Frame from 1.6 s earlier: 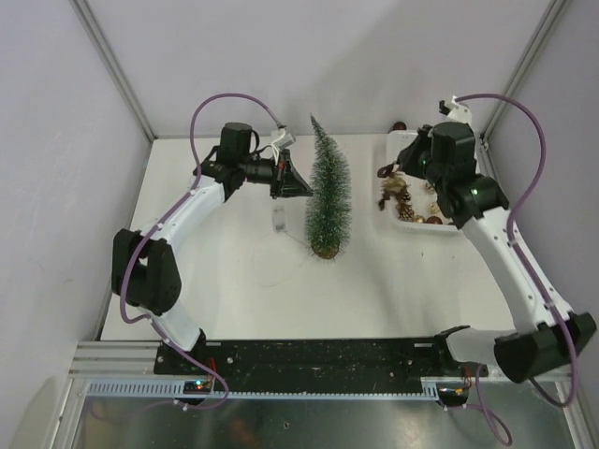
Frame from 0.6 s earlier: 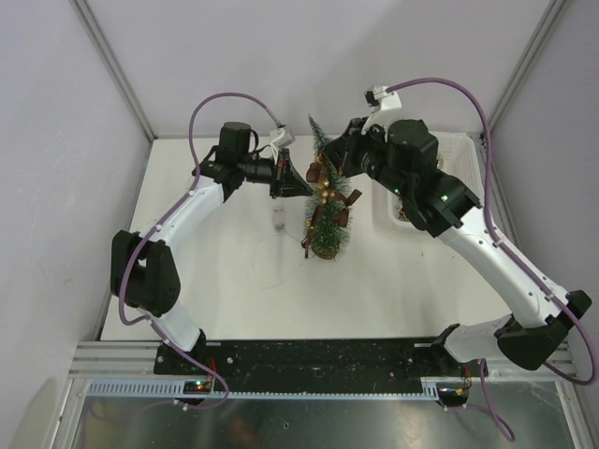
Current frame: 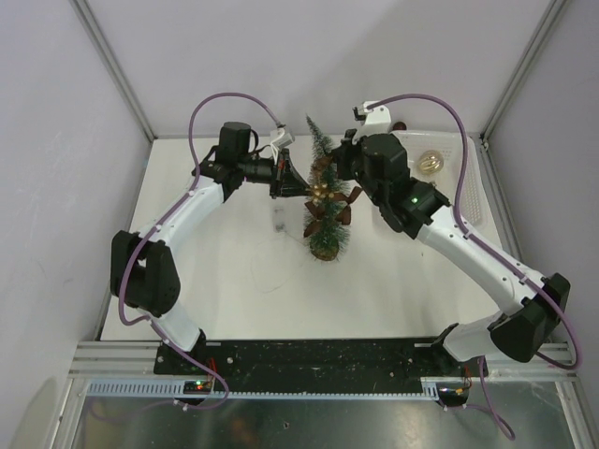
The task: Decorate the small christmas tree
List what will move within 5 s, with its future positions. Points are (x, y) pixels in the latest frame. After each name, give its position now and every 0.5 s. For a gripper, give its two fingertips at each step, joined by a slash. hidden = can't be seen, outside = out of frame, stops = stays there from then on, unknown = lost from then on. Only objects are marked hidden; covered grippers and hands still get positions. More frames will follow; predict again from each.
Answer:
robot's right gripper: (337, 151)/(337, 151) (345, 160)/(348, 160) (342, 160)/(369, 158) (350, 184)/(360, 181) (315, 220)/(315, 220) (315, 215)/(315, 215) (323, 208)/(323, 208) (378, 181)/(394, 180) (416, 166)/(435, 175) (432, 180)/(451, 188) (427, 187)/(442, 194)

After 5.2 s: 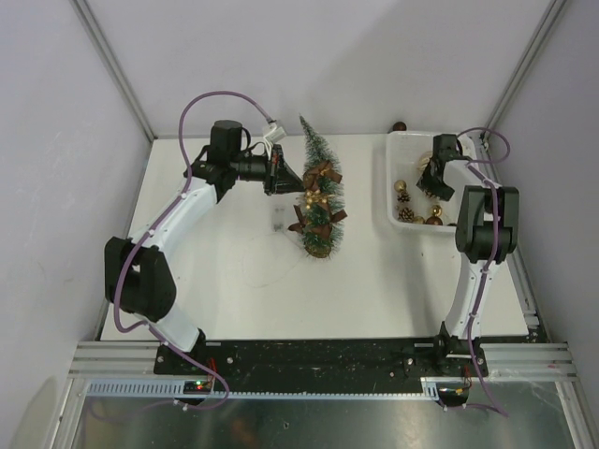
small pine cone ornament: (431, 192) (411, 188) (391, 184) (375, 182) (387, 186) (422, 197) (431, 189) (425, 194) (425, 195) (426, 196) (421, 195)
robot's right gripper: (425, 191)/(440, 198) (422, 189)/(432, 195) (390, 151)/(401, 156) (365, 176)/(372, 180) (383, 178)/(392, 182) (419, 193)/(430, 199) (428, 184)/(441, 191) (429, 185)/(444, 194) (419, 193)/(433, 201) (423, 192)/(434, 198) (424, 194)/(432, 198)

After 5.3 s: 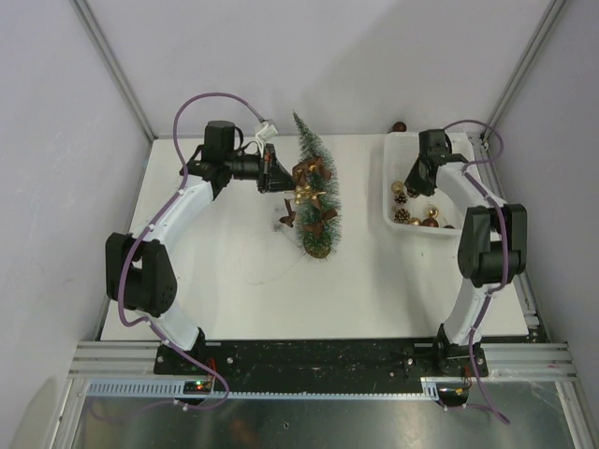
small pine cone ornament: (413, 192) (374, 175) (370, 192) (363, 191) (355, 190) (349, 187) (346, 180) (347, 180) (347, 181) (342, 175) (341, 180)
robot's right gripper: (411, 188)/(418, 191) (373, 170)/(381, 172) (368, 189)/(376, 190) (359, 189)/(365, 188) (349, 187)/(356, 186) (347, 186)/(354, 185) (345, 177)/(351, 176) (346, 177)/(353, 177) (345, 179)/(352, 179) (340, 172)/(346, 171) (338, 177)/(345, 176)

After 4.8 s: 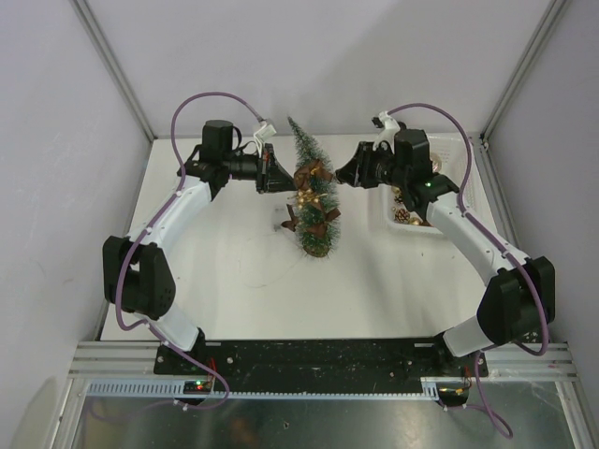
small pine cone ornament: (341, 176) (344, 186) (348, 194) (348, 201) (346, 208) (350, 199) (349, 190) (352, 188) (355, 186) (348, 181) (348, 181)
robot's right gripper: (337, 174)/(344, 174) (342, 188)/(349, 187) (346, 191)/(353, 190) (351, 202)/(358, 201) (345, 206)/(352, 205) (346, 202)/(353, 201) (347, 187)/(353, 185) (350, 185)/(356, 184) (353, 185)/(360, 183) (345, 179)/(352, 176) (346, 180)/(353, 177)

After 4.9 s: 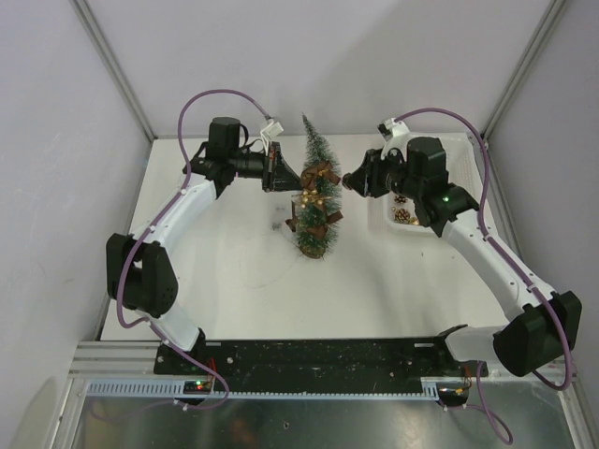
small pine cone ornament: (348, 181) (347, 173) (348, 173) (351, 169) (347, 177) (346, 181) (344, 181) hidden hidden hidden hidden
robot's left gripper: (307, 187)/(307, 187) (307, 187)/(307, 187) (307, 187)/(307, 187) (307, 187)/(307, 187) (307, 187)/(307, 187) (307, 187)/(307, 187) (307, 188)/(307, 188) (299, 182)/(299, 184) (289, 173)/(293, 182) (284, 173)/(288, 180) (283, 178)/(287, 185)
robot's right gripper: (346, 180)/(353, 177) (346, 170)/(353, 167) (347, 171)/(354, 169) (349, 168)/(356, 165) (345, 176)/(352, 174) (343, 179)/(351, 177) (342, 182)/(354, 178) (363, 172)/(382, 172) (399, 182)/(419, 189) (395, 179)/(414, 184) (396, 187)/(410, 191)

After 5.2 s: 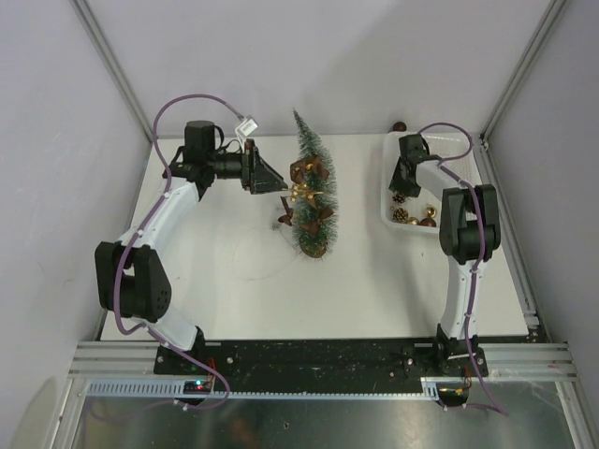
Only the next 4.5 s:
small matte gold bauble: hidden hidden (382, 176) (363, 176) (364, 158) (354, 150) (348, 146) (344, 146) (344, 150) (347, 156)
robot's left gripper: (283, 179)/(287, 186) (284, 180)/(287, 186) (290, 181)/(293, 187) (297, 182)/(300, 187) (293, 180)/(295, 184) (293, 181)/(294, 184) (298, 183)/(299, 184) stops
robot's right gripper: (397, 192)/(408, 195) (406, 173)/(417, 177) (367, 188)/(377, 189) (356, 178)/(366, 180) (350, 160)/(358, 164) (345, 149)/(352, 155) (340, 145)/(344, 152) (335, 145)/(339, 152) (337, 149)/(342, 156) (339, 155)/(344, 162)

